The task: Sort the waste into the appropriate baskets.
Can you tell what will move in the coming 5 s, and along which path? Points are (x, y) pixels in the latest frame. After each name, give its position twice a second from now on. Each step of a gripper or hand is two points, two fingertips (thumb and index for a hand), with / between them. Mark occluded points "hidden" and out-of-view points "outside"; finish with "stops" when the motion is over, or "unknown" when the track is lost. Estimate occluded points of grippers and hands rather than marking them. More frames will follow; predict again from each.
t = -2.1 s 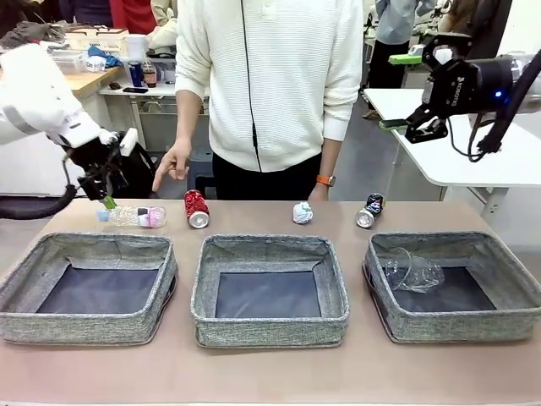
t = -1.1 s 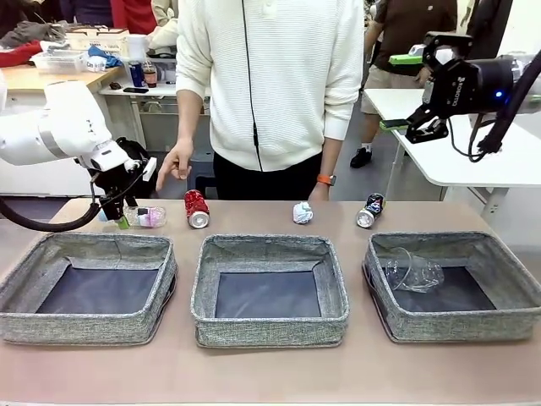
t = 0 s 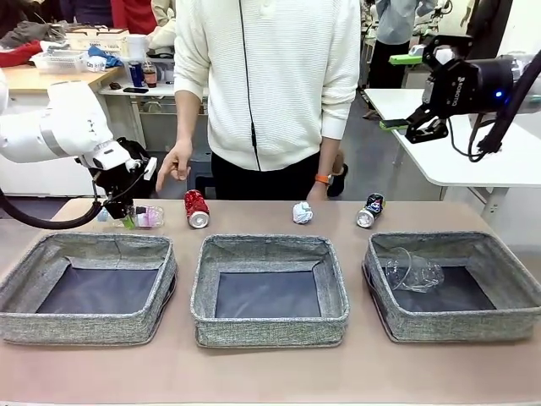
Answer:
clear plastic bottle with blue cap: (131, 217) (118, 203) (105, 189) (80, 160) (79, 163) (98, 137) (121, 103) (207, 76) (236, 61) (242, 54) (249, 53)
hand on the left: (183, 179)/(157, 191) (178, 180)/(158, 185) (173, 181)/(160, 179) (188, 199)/(180, 204) (186, 201)/(179, 209) (194, 200)/(186, 209) (205, 199)/(196, 208) (220, 201)/(210, 209) (226, 202)/(216, 210) (222, 202)/(212, 210) (220, 202)/(210, 210)
hand on the right: (307, 202)/(314, 211) (305, 202)/(312, 211) (303, 202)/(310, 211) (294, 202)/(301, 210) (290, 203)/(297, 211) (296, 203)/(303, 211) (305, 202)/(312, 211) (318, 203)/(325, 211) (322, 203)/(328, 211) (316, 203)/(322, 211) (312, 203)/(318, 211)
robot's left gripper: (127, 228)/(131, 220) (126, 223)/(128, 220) (104, 203)/(104, 200) (75, 167)/(75, 163) (79, 179)/(79, 175) (83, 175)/(83, 171) (132, 120)/(124, 119) (229, 80)/(216, 80) (249, 80)/(237, 80) (255, 78)/(242, 78) (262, 72)/(249, 73)
robot's right gripper: (380, 124)/(388, 65) (380, 124)/(388, 65) (381, 124)/(389, 65) (381, 124)/(389, 65) (381, 124)/(389, 65) (381, 124)/(389, 65) (431, 122)/(440, 63) (428, 125)/(437, 67) stops

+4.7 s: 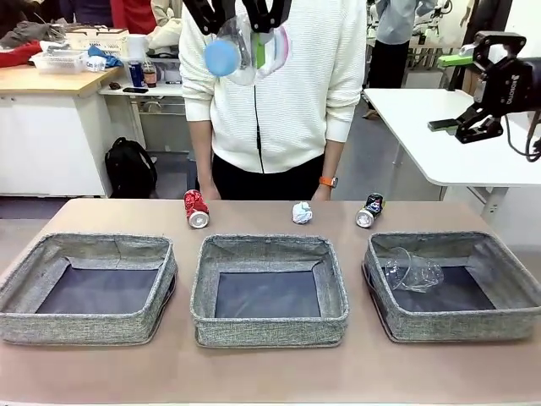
clear plastic bottle with blue cap: (248, 52) (250, 53) (252, 55) (253, 55) (253, 55) (253, 55) (289, 97) (372, 191) (423, 221) (448, 225) (447, 230)
hand on the right: (312, 203)/(319, 211) (312, 203)/(318, 211) (311, 202)/(318, 211) (318, 166)/(313, 179) (358, 182)/(384, 203) (369, 189)/(403, 213) (371, 189)/(405, 213) (372, 189)/(405, 213) (372, 190)/(405, 213) (372, 191)/(405, 214) (365, 191)/(396, 214)
robot's left gripper: (259, 71)/(247, 72) (264, 73)/(252, 74) (264, 73)/(252, 74) (264, 73)/(252, 74) (264, 73)/(252, 74) (264, 73)/(252, 74) (287, 96)/(275, 96) (378, 205)/(367, 205) (425, 229)/(416, 227) (459, 239)/(447, 237) (466, 234)/(438, 229)
robot's right gripper: (428, 126)/(436, 67) (428, 126)/(436, 67) (428, 126)/(436, 67) (428, 126)/(436, 67) (428, 126)/(436, 67) (428, 126)/(436, 67) (455, 130)/(465, 71) outside outside stops

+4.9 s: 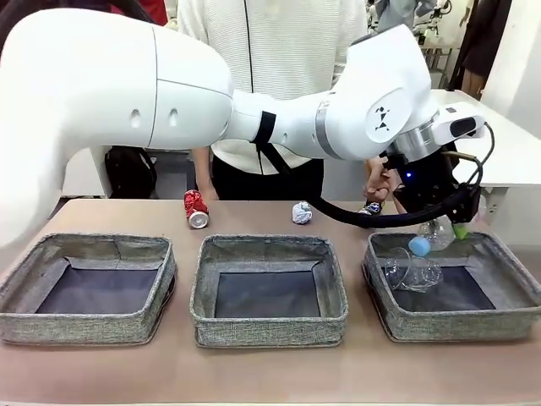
clear plastic bottle with blue cap: (445, 223) (454, 255) (462, 286) (467, 305) stops
hand on the left: (217, 202)/(208, 210) (207, 201)/(198, 208) (197, 199)/(188, 207) (190, 198)/(182, 206) (189, 198)/(181, 206) (198, 199)/(189, 207) (213, 201)/(203, 209) (216, 201)/(206, 209) (215, 200)/(205, 208) stops
hand on the right: (370, 190)/(403, 214) (345, 194)/(368, 212) (320, 197)/(332, 209) (303, 200)/(310, 208) (299, 200)/(306, 209) (301, 201)/(308, 210) (309, 202)/(316, 211) (307, 192)/(316, 205) (301, 178)/(314, 198) (296, 165)/(312, 190) (283, 166)/(300, 194)
robot's left gripper: (462, 235)/(439, 231) (476, 219)/(430, 213) (468, 191)/(417, 194) (326, 68)/(277, 102) (165, 43)/(137, 103) (92, 32)/(86, 107) (107, 32)/(96, 104) stops
robot's right gripper: outside outside outside (523, 134)/(536, 73) (451, 68)/(465, 1) (437, 34)/outside stops

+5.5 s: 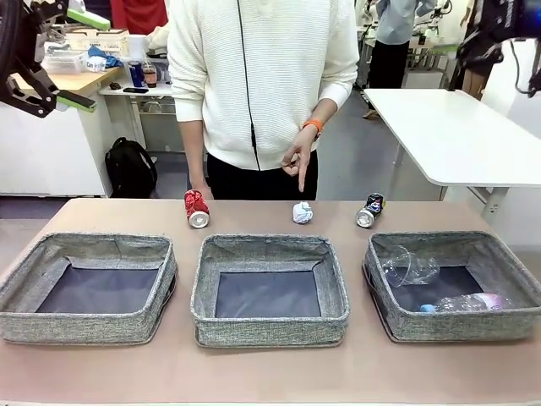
robot's right gripper: (425, 53)/outside (363, 151)/(333, 126) (377, 157)/(346, 136) (340, 187)/(307, 178) (326, 198)/(293, 197) (317, 199)/(285, 197) (319, 208)/(289, 208) (316, 210)/(286, 210) (301, 216)/(293, 216) stops

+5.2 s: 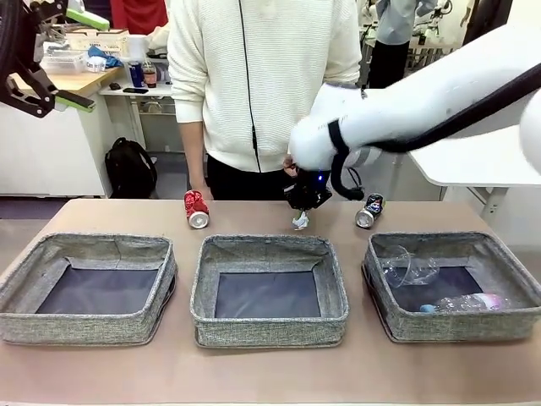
crumpled white paper: (300, 220) (322, 186) (326, 181) (303, 147) (281, 108) (275, 97) (252, 57) (244, 51) stops
hand on the left: (211, 199)/(202, 207) (207, 199)/(197, 207) (195, 199)/(187, 208) (190, 200)/(182, 208) (201, 200)/(192, 208) (213, 200)/(202, 209) stops
hand on the right: (284, 165)/(301, 191) (303, 193)/(312, 204) (301, 201)/(308, 210) (298, 202)/(305, 211) (303, 202)/(310, 211) (309, 203)/(315, 211) (310, 203)/(317, 211) (309, 203)/(316, 211) (308, 203)/(315, 211) (307, 203)/(314, 211) (284, 178)/(283, 193)
robot's right gripper: (298, 218)/(296, 218) (327, 185)/(324, 185) (320, 182)/(317, 182) (304, 163)/(300, 163) (280, 115)/(275, 116) (273, 101)/(269, 101) (246, 68)/(242, 68) (242, 60)/(238, 59) stops

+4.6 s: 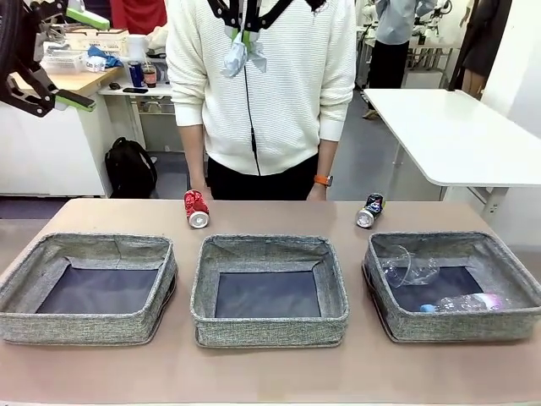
crumpled white paper: (243, 52) (243, 52) (244, 52) (244, 52) (253, 118) (264, 201) (270, 239) (265, 260) (245, 301) (243, 310) (244, 310)
hand on the left: (211, 200)/(202, 209) (213, 200)/(203, 209) (214, 200)/(204, 208) (214, 200)/(204, 208) (213, 200)/(203, 208) (212, 200)/(203, 208) (213, 200)/(203, 208) (213, 200)/(203, 208) (213, 200)/(203, 208) (206, 201)/(196, 209) (195, 201)/(186, 209)
hand on the right: (307, 203)/(314, 211) (278, 171)/(276, 189) (259, 186)/(271, 214) (256, 190)/(274, 220) (256, 190)/(274, 220) (256, 190)/(274, 220) (257, 191)/(274, 220) (258, 191)/(275, 221) (259, 192)/(275, 222) (280, 197)/(292, 215) (297, 201)/(305, 210)
robot's right gripper: (241, 61)/(237, 60) (241, 61)/(237, 60) (241, 61)/(237, 60) (241, 61)/(237, 60) (240, 81)/(236, 80) (248, 190)/(245, 189) (272, 248)/(268, 247) (287, 241)/(252, 238) (294, 236)/(247, 232) (292, 226)/(244, 216) (314, 139)/(280, 88)

